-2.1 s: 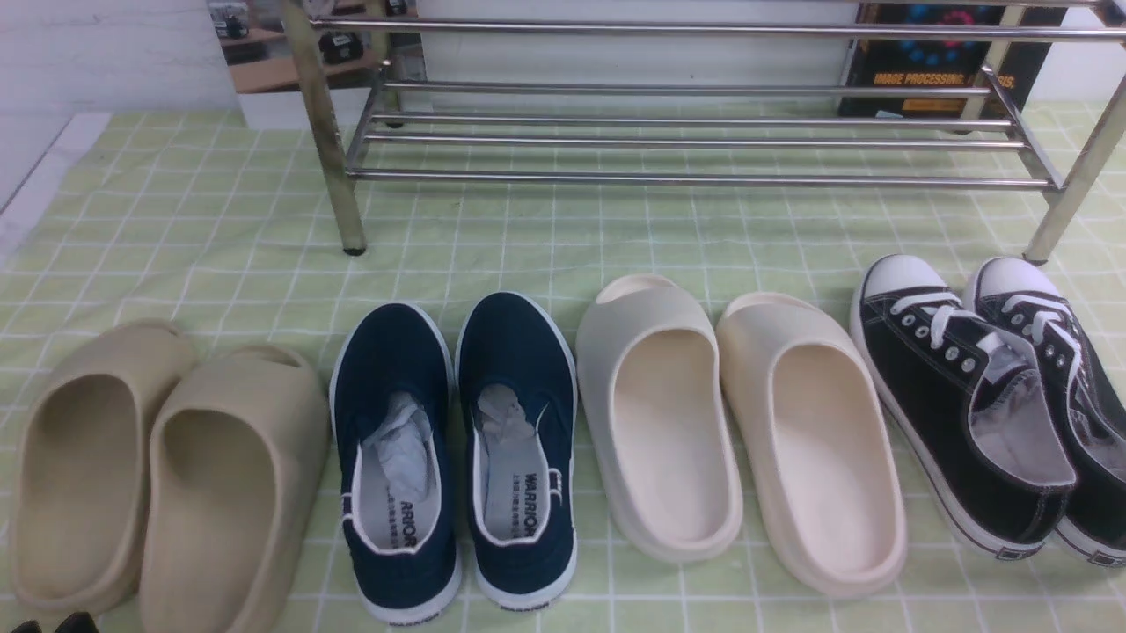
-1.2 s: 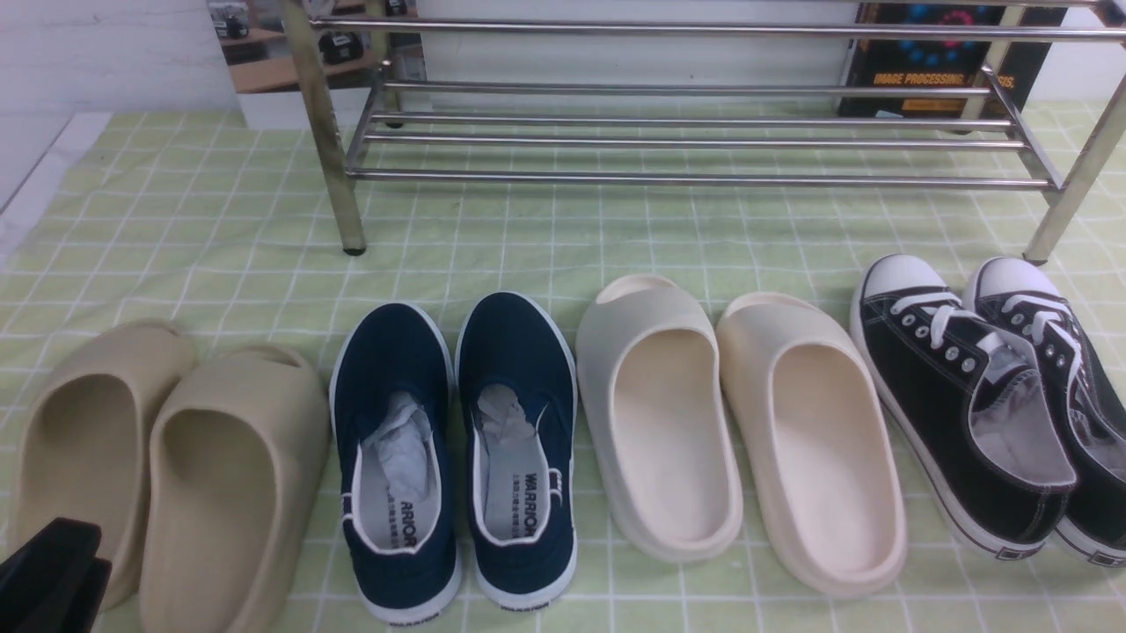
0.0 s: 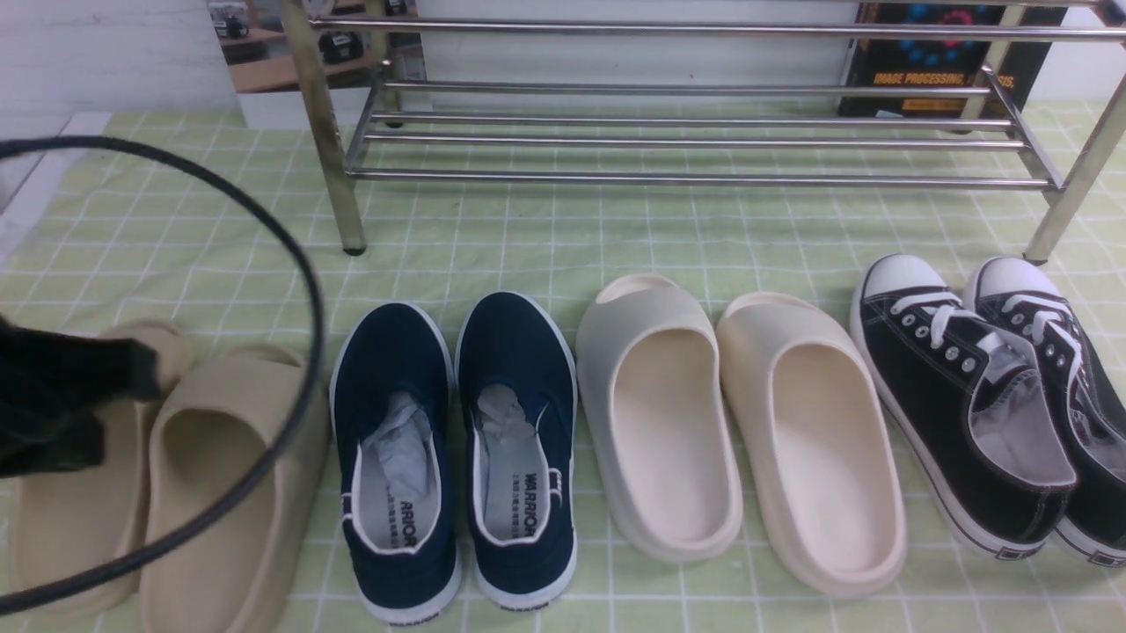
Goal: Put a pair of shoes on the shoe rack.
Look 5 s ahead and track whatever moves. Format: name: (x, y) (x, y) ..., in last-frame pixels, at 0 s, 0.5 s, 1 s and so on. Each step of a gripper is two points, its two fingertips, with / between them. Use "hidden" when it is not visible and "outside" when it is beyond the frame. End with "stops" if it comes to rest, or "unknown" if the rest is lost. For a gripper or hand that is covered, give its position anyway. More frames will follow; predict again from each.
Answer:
navy slip-on shoe: (396, 461) (391, 460) (387, 459) (394, 292) (456, 216) (477, 160) (477, 125) (474, 130) stops
robot's left gripper: (104, 434)/(104, 434) (346, 492)/(410, 487) (361, 512)/(394, 511) (350, 315)/(354, 315) (431, 223)/(435, 222) (462, 172)/(465, 171) (459, 135)/(462, 134) (461, 135)/(471, 133) (428, 103)/(460, 97) (421, 19)/(421, 19) (525, 230)/(525, 230)

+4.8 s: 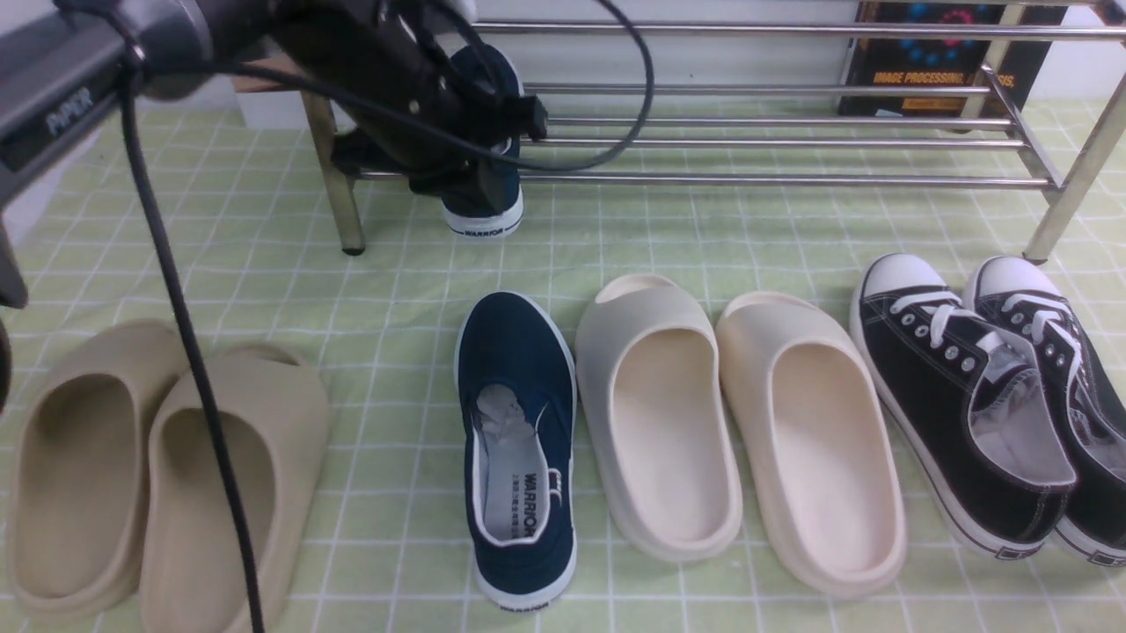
navy slip-on shoe: (517, 450) (517, 450) (517, 450) (517, 450) (517, 450) (517, 450) (517, 450) (528, 342) (553, 242) (595, 151) (583, 129)
robot's left gripper: (523, 198)/(523, 198) (499, 203)/(499, 203) (487, 197)/(487, 197) (414, 146)/(449, 141) (355, 307)/(355, 307) (467, 455)/(468, 455) (481, 529)/(545, 529) (507, 422)/(510, 422) (533, 240)/(536, 239) (589, 153)/(591, 152) (582, 125)/(584, 124)

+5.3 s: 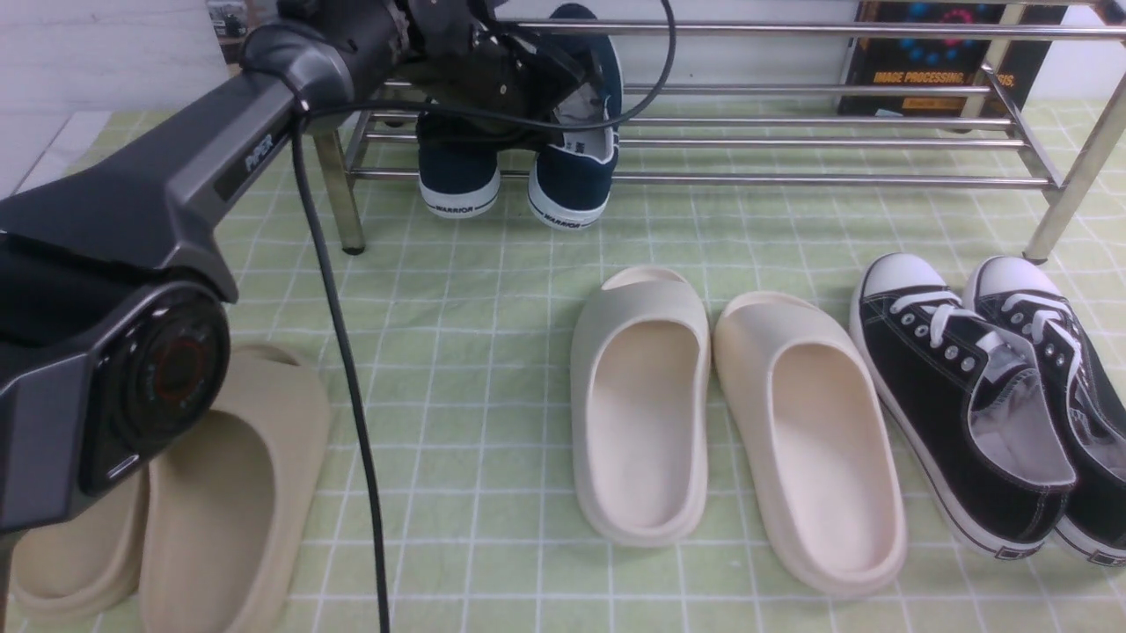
robot's left gripper: (579, 123)/(582, 122) (560, 99)/(582, 90) (499, 97)/(499, 97) (563, 192)/(563, 192) (559, 171)/(559, 171) (466, 31)/(466, 31) (81, 156)/(81, 156) outside outside (29, 578)/(29, 578) outside

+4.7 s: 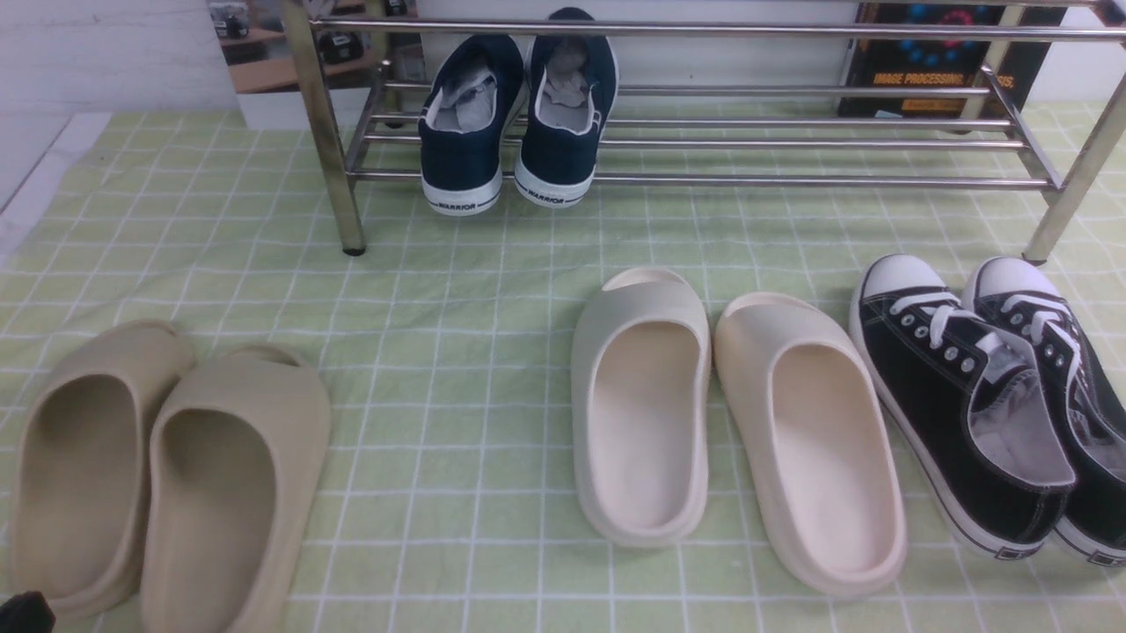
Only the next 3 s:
robot's left gripper: (36, 611)/(36, 611) outside outside stops

